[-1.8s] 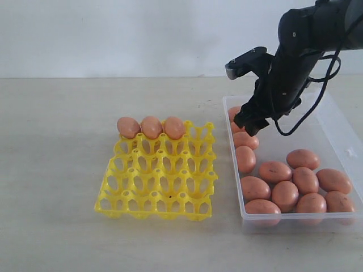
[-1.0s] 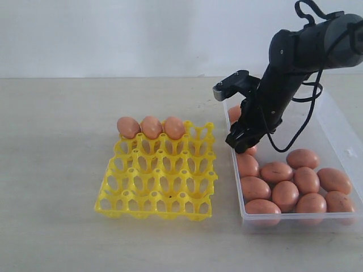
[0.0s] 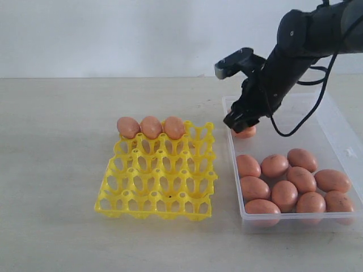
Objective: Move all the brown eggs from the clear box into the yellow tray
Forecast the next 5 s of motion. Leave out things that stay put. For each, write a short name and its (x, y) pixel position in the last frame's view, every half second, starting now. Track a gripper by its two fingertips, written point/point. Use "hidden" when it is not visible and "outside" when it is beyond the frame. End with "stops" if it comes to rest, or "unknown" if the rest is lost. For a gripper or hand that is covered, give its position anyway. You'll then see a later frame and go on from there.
brown egg: (244, 128) (234, 91) (192, 87) (193, 92) (197, 102) (199, 112) (200, 120) (199, 121) hidden (199, 131) (199, 131)
robot's right gripper: (235, 128)/(248, 119) (229, 88)/(247, 81) (170, 83)/(189, 80) (178, 98)/(197, 96) (186, 114)/(205, 111) (186, 128)/(205, 124) (191, 128)/(209, 124) (189, 131)/(208, 125) (185, 130)/(210, 122) (183, 65)/(214, 58) (283, 67)/(283, 67)

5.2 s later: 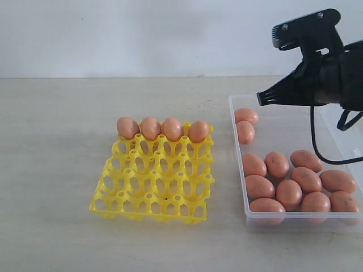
brown egg: (307, 161) (307, 161) (307, 161) (307, 161) (307, 161) (307, 161) (310, 159) (313, 158) (308, 155) (301, 151) (283, 144)
robot's right gripper: (297, 86)/(298, 85) (351, 114)/(352, 114) (356, 117)/(356, 117) (278, 14)/(278, 13) (332, 123)/(332, 123) (301, 158)/(324, 142) (295, 165)/(316, 149) (301, 161)/(319, 149) (300, 158)/(316, 148) (292, 152)/(308, 142) (289, 125)/(290, 125)

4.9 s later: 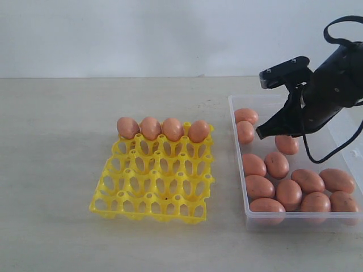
brown egg: (287, 143) (268, 146) (283, 151) (281, 151) (278, 149) (269, 141) hidden (186, 76) hidden hidden hidden
robot's right gripper: (288, 130)/(290, 129) (273, 128)/(300, 118) (265, 150)/(289, 140) (268, 151)/(293, 142) (265, 154)/(290, 150) (255, 140)/(279, 137) (251, 101)/(276, 94) (201, 90)/(215, 65) (117, 97)/(129, 64) (122, 104)/(137, 76) (103, 118)/(120, 92)

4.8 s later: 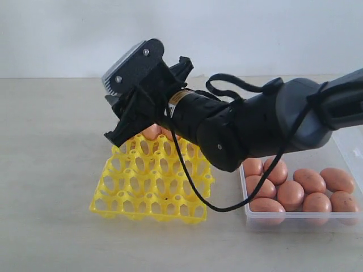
brown egg: hidden hidden hidden hidden hidden hidden hidden hidden (97, 89) (103, 113) (110, 125)
robot's right gripper: (111, 99)/(133, 77) (117, 146)/(118, 117) (113, 138)/(122, 110) (98, 113)/(123, 102) (142, 111)/(167, 98) (134, 87)/(150, 61) (259, 82)/(269, 52) (104, 80)/(130, 64) (81, 96)/(105, 81) (86, 122)/(102, 102) (97, 139)/(114, 121)

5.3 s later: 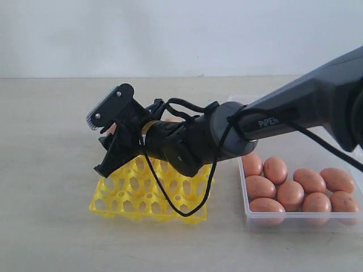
brown egg: (115, 132) (117, 139) (118, 140) (118, 140) (118, 140) hidden hidden hidden (121, 145) stops
robot's right gripper: (103, 141)/(119, 124) (104, 145)/(119, 129) (105, 146)/(119, 130) (105, 145)/(119, 130) (105, 147)/(120, 130) (102, 139)/(118, 123) (88, 82)/(104, 68) (208, 33)/(208, 33) (272, 144)/(297, 130) (259, 171)/(291, 163) (252, 173)/(285, 167)

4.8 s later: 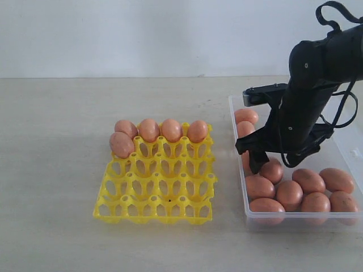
brown egg: (271, 171) (272, 171) (271, 160) hidden hidden (144, 125) (147, 134) (149, 140) (148, 143) (147, 146) (147, 146)
robot's right gripper: (254, 169)/(286, 162) (257, 173)/(278, 170) (256, 162)/(277, 158) (214, 40)/(237, 37) (133, 76)/(152, 68) (132, 132)/(147, 120) (137, 146)/(151, 133) (139, 149)/(153, 137) (138, 150)/(154, 136) (125, 106)/(140, 95) (291, 113)/(291, 113)

